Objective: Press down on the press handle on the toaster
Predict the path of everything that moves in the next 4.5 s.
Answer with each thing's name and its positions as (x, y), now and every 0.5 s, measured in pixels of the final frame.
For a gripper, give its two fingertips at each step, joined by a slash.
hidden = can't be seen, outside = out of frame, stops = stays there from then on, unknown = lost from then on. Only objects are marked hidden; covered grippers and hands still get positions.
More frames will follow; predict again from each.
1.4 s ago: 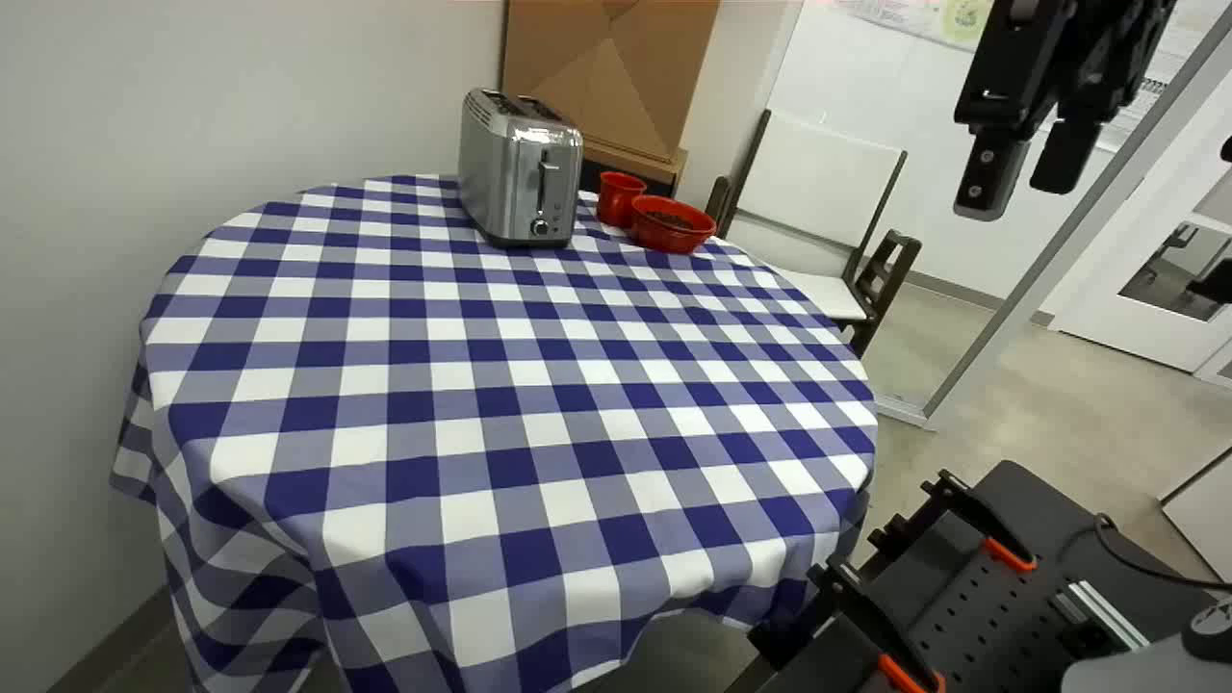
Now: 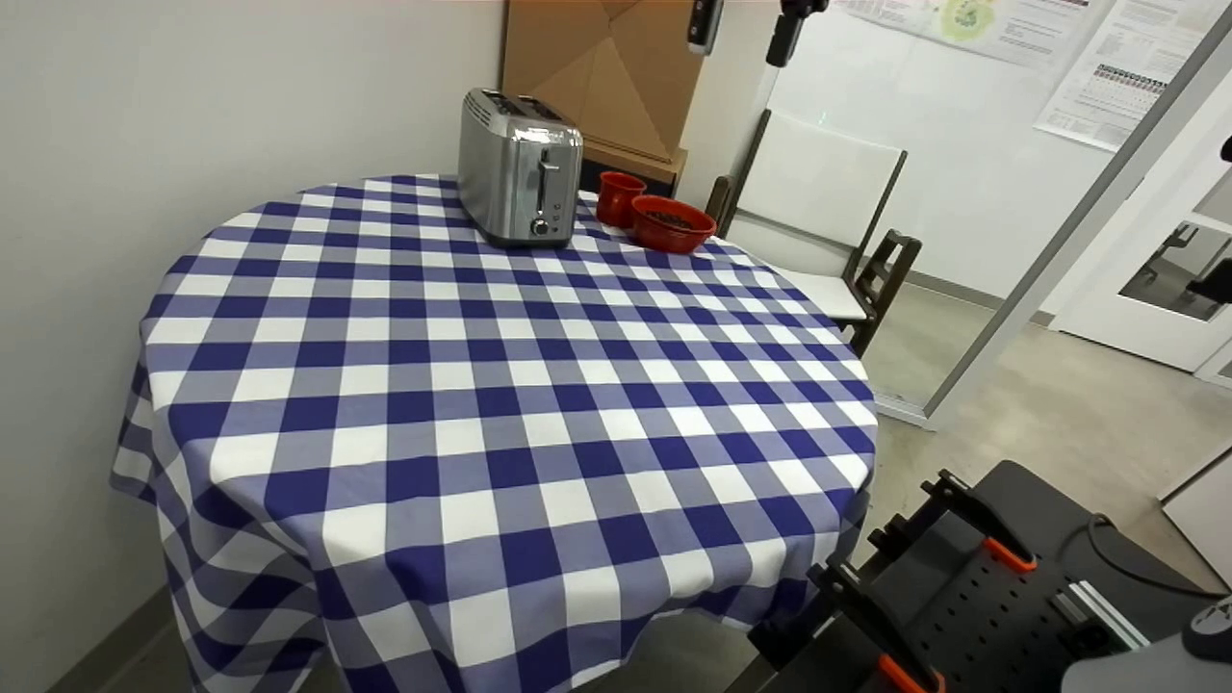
toaster press handle: (551, 166) (551, 166) (551, 166) (551, 166) (551, 166) (551, 168) (547, 192) (545, 207) stops
gripper: (772, 64)/(701, 55) (678, 49)/(616, 52) (613, 72)/(556, 75) (579, 91)/(555, 92) (554, 117)/(554, 117) (551, 153)/(551, 153) (554, 184)/(554, 184) (553, 209)/(552, 209) (562, 226)/(546, 230) (602, 186)/(550, 185)

